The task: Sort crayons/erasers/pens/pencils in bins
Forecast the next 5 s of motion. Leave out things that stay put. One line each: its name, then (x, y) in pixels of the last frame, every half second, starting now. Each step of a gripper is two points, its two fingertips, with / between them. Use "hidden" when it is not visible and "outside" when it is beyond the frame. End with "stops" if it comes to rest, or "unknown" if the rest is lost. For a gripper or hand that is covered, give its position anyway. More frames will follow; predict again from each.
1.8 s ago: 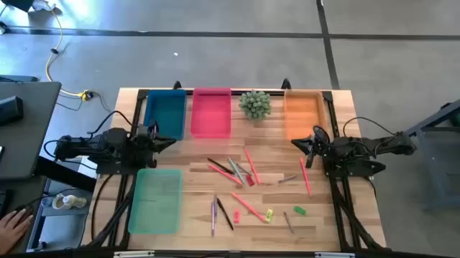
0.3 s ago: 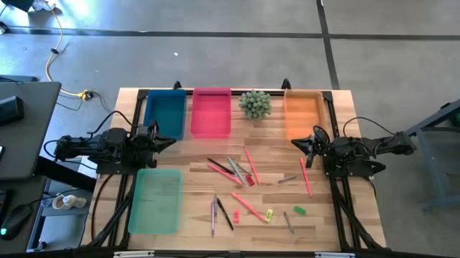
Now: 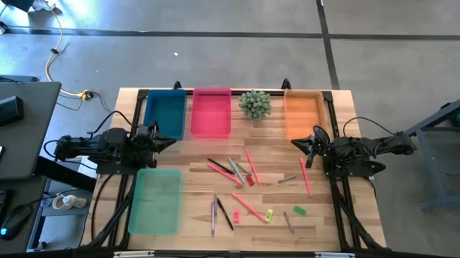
robot's left gripper: (177, 141)/(177, 142) (177, 141)/(177, 142) (177, 141)/(177, 142) (177, 141)/(177, 142) (176, 137)/(176, 137) (175, 132)/(175, 132) (175, 129)/(175, 132) (168, 117)/(168, 121) (174, 111)/(176, 116) (189, 118)/(192, 123) (203, 129)/(205, 135)

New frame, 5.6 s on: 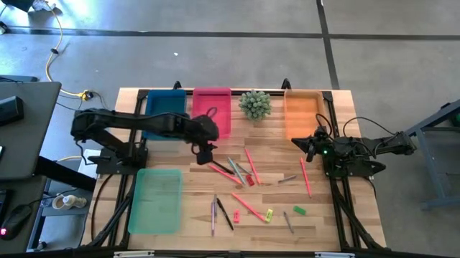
black pen: (221, 166) (221, 166) (221, 166) (221, 166) (221, 166) (222, 166) (221, 165) (224, 149) (216, 116) (213, 111) (212, 110)
robot's left gripper: (216, 142)/(217, 148) (219, 155)/(219, 161) (219, 160)/(219, 165) (221, 161)/(220, 166) (220, 163)/(219, 168) (219, 164)/(219, 165) (217, 165)/(217, 166) (223, 151)/(223, 152) (215, 114)/(215, 114) (214, 111)/(214, 112) (211, 111)/(211, 111)
robot's right gripper: (291, 140)/(291, 140) (290, 143)/(290, 143) (290, 143)/(290, 143) (290, 143)/(290, 143) (290, 144)/(290, 144) (290, 144)/(290, 144) (289, 143)/(289, 143) (291, 139)/(291, 139) (295, 131)/(295, 131) (298, 123)/(298, 123) (293, 135)/(293, 135)

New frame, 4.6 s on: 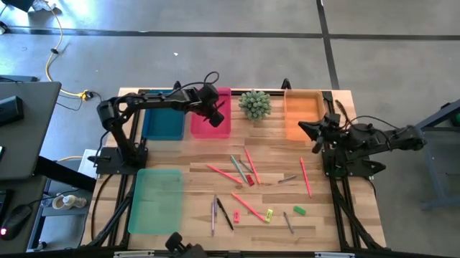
robot's left gripper: (213, 112)/(213, 112) (210, 110)/(211, 111) (208, 109)/(212, 111) (214, 99)/(218, 103) (212, 111)/(215, 115) (214, 122)/(217, 127) (214, 123)/(217, 128) (214, 123)/(217, 127) (214, 123)/(217, 127) (214, 123)/(217, 128) (210, 122)/(213, 127)
robot's right gripper: (297, 124)/(297, 124) (293, 140)/(293, 140) (299, 157)/(299, 157) (302, 157)/(302, 157) (297, 160)/(297, 160) (299, 162)/(299, 162) (301, 162)/(304, 161) (299, 162)/(305, 160) (300, 163)/(304, 162) (301, 163)/(302, 163) (296, 160)/(297, 160)

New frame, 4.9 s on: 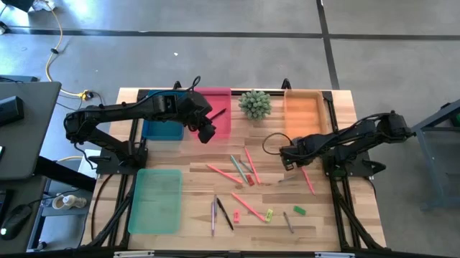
pink pencil: (306, 176) (294, 166) (290, 152) (292, 128) (301, 114) (306, 108) (305, 112) (305, 114) (303, 116) stops
robot's left gripper: (212, 123)/(215, 128) (208, 115)/(211, 120) (205, 108)/(208, 113) (205, 106)/(208, 111) (205, 106)/(209, 110) (205, 106)/(209, 110) (205, 106)/(209, 110) (205, 107)/(209, 110) (200, 121)/(204, 125) (195, 135)/(199, 139) (197, 143)/(199, 149)
robot's right gripper: (299, 161)/(299, 161) (288, 153)/(288, 153) (284, 135)/(284, 135) (286, 115)/(286, 115) (295, 91)/(295, 91) (297, 98)/(297, 98) (296, 104)/(296, 104) (296, 104)/(296, 104) (296, 105)/(299, 103) (296, 99)/(300, 98) (292, 100)/(296, 100)

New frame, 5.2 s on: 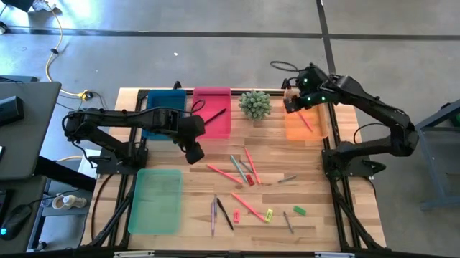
light purple pen: (213, 219) (213, 219) (213, 219) (213, 219) (213, 219) (213, 219) (213, 219) (213, 219) (213, 219) (213, 221) (202, 224)
robot's left gripper: (196, 146)/(199, 151) (194, 162)/(199, 165) (196, 185)/(201, 188) (206, 197)/(212, 200) (206, 196)/(212, 199) (208, 199)/(215, 201) (209, 197)/(215, 200) (207, 200)/(213, 202) (207, 203)/(213, 205) (204, 209)/(211, 211) (201, 209)/(208, 211)
robot's right gripper: (289, 107)/(293, 105) (289, 119)/(292, 116) stops

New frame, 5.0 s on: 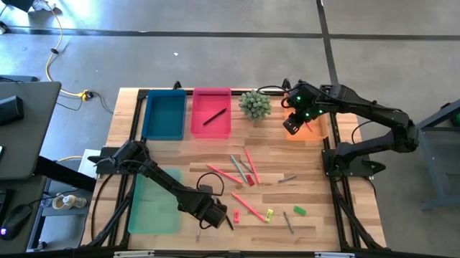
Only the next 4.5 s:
light purple pen: (202, 224) (201, 223) hidden hidden hidden hidden (162, 119) (160, 116) (165, 114) (170, 116)
robot's left gripper: (201, 209)/(208, 211) (200, 212)/(204, 213) (204, 212)/(204, 212) (214, 195)/(214, 195) (194, 151)/(194, 151) (173, 122)/(173, 122) (166, 106)/(166, 106) (169, 106)/(169, 106) (171, 106)/(172, 107) (170, 106)/(173, 108)
robot's right gripper: (289, 122)/(292, 119) (289, 122)/(292, 119) (289, 122)/(292, 119) (293, 120)/(296, 117) (294, 120)/(297, 117) (293, 119)/(296, 116) (289, 112)/(292, 109) (290, 109)/(294, 107) (284, 120)/(288, 118) (274, 140)/(278, 137)

